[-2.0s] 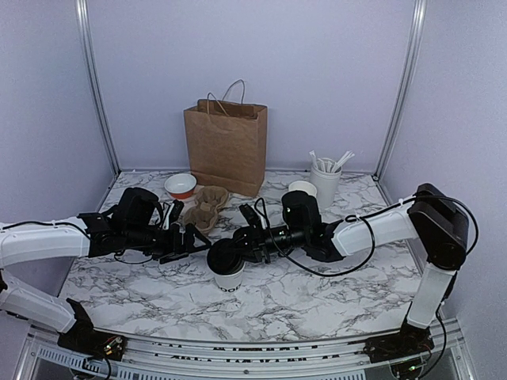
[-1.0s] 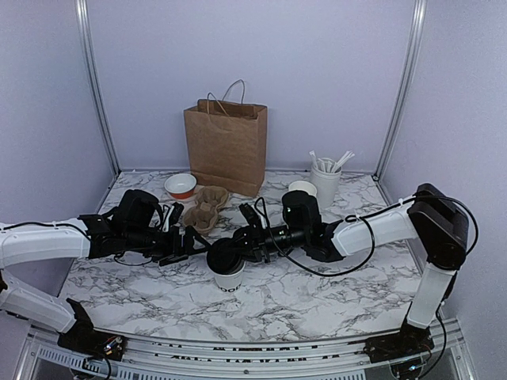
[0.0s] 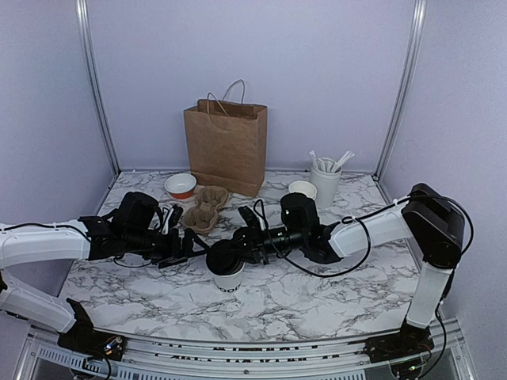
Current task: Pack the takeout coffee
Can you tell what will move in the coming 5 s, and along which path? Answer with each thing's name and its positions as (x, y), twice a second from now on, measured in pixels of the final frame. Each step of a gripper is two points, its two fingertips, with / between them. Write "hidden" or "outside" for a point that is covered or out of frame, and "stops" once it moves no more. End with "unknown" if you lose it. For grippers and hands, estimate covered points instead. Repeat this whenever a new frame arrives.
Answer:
black coffee lid: (224, 257) (225, 259) (225, 260) (226, 260) (226, 260) (229, 260) (230, 258) (233, 257) (234, 258) stops
robot's left gripper: (187, 258)/(209, 250) (187, 261)/(207, 253) (190, 264)/(207, 258) (191, 268)/(209, 263) (191, 268)/(209, 263) (192, 270)/(210, 265) stops
robot's right gripper: (221, 250)/(223, 254) (223, 251)/(225, 255) (224, 252)/(226, 256) (224, 251)/(228, 256) (226, 251)/(230, 256) (227, 248)/(232, 254) (229, 245)/(234, 252) (233, 245)/(238, 251) (235, 246)/(242, 252) (240, 248)/(247, 253) (242, 248)/(250, 253)

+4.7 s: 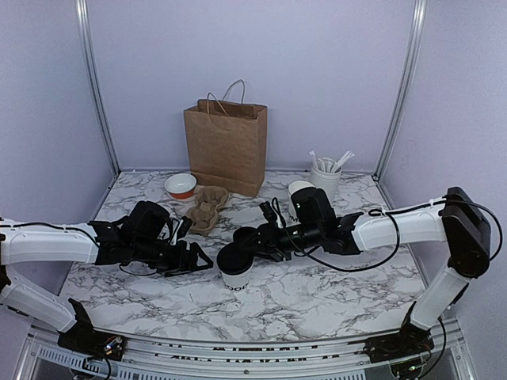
robot's left gripper: (194, 270)/(212, 265) (194, 270)/(212, 265) (194, 269)/(213, 265) (194, 269)/(212, 265) (197, 263)/(216, 259) (207, 252)/(227, 249) (208, 255)/(228, 253) stops
robot's right gripper: (241, 246)/(249, 252) (243, 246)/(251, 252) (243, 246)/(251, 251) (244, 244)/(253, 248) (250, 241)/(259, 245) (251, 242)/(261, 245) (251, 248)/(261, 249) (252, 255)/(261, 256) stops

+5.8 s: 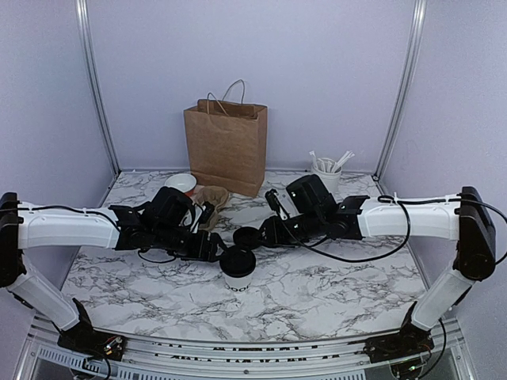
robot's right gripper: (253, 240)/(262, 241) (255, 254)/(265, 251) (246, 268)/(258, 260) (247, 266)/(261, 258) (253, 270)/(268, 266) (257, 261)/(271, 262) (254, 259)/(265, 264) (252, 258)/(262, 263) stops

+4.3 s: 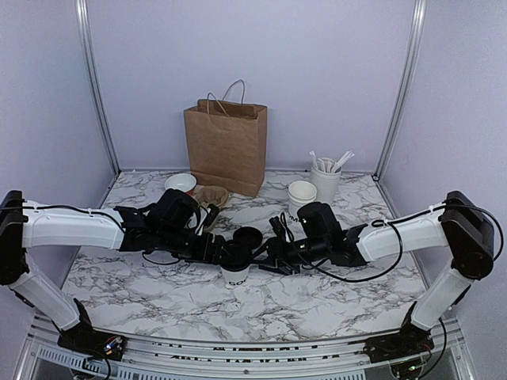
robot's left gripper: (213, 256)/(233, 257) (214, 256)/(233, 257) (213, 256)/(232, 257) (208, 254)/(227, 255) (201, 243)/(221, 242) (194, 250)/(211, 246) (197, 254)/(213, 249) (198, 257)/(214, 252) stops
robot's right gripper: (251, 260)/(260, 266) (249, 258)/(258, 264) (246, 253)/(257, 259) (246, 251)/(257, 256) (246, 250)/(257, 254) (247, 245)/(258, 248) (245, 249)/(255, 251) (244, 249)/(253, 251) (244, 250)/(252, 252) (248, 254)/(256, 257) (245, 255)/(253, 257)

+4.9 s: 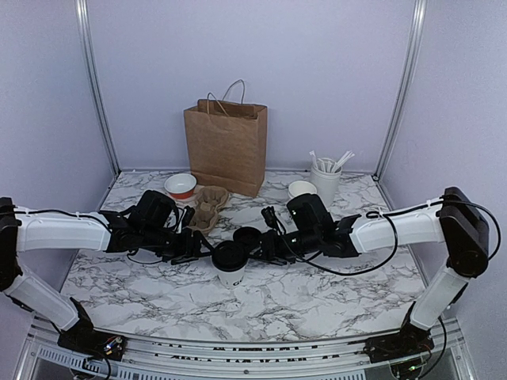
black coffee lid: (230, 255) (230, 255) (231, 254) (231, 253) (230, 253) (230, 253) (230, 253) (230, 253) (226, 248) (224, 244) (224, 244)
white printed paper cup: (231, 271) (231, 271) (232, 270) (232, 269) (231, 269) (231, 269) (231, 269) (231, 269) (228, 264) (225, 260) (225, 260)
robot's left gripper: (198, 257)/(214, 253) (200, 258)/(214, 254) (200, 253)/(215, 250) (201, 250)/(217, 247) (200, 248)/(216, 245) (196, 244)/(212, 241) (202, 264)/(219, 263) (203, 271)/(221, 271) (199, 264)/(216, 264) (194, 258)/(211, 257) (193, 258)/(209, 256)
robot's right gripper: (246, 255)/(253, 258) (246, 255)/(253, 258) (245, 255)/(253, 257) (247, 256)/(255, 258) (247, 256)/(256, 258) (247, 250)/(255, 252) (248, 234)/(256, 236) (245, 240)/(253, 241) (243, 246)/(251, 247) (234, 259)/(242, 260) (249, 241)/(256, 244)

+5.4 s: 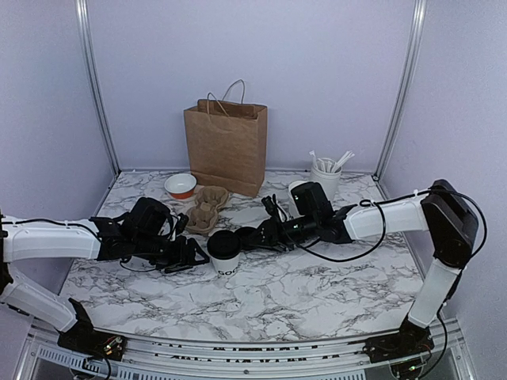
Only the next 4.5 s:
robot's left gripper: (193, 265)/(208, 260) (193, 261)/(207, 254) (193, 259)/(207, 251) (192, 256)/(205, 248) (193, 256)/(207, 248) (195, 257)/(208, 249) (193, 256)/(206, 249) (193, 255)/(206, 248) (192, 254)/(206, 247) (188, 251)/(203, 244)

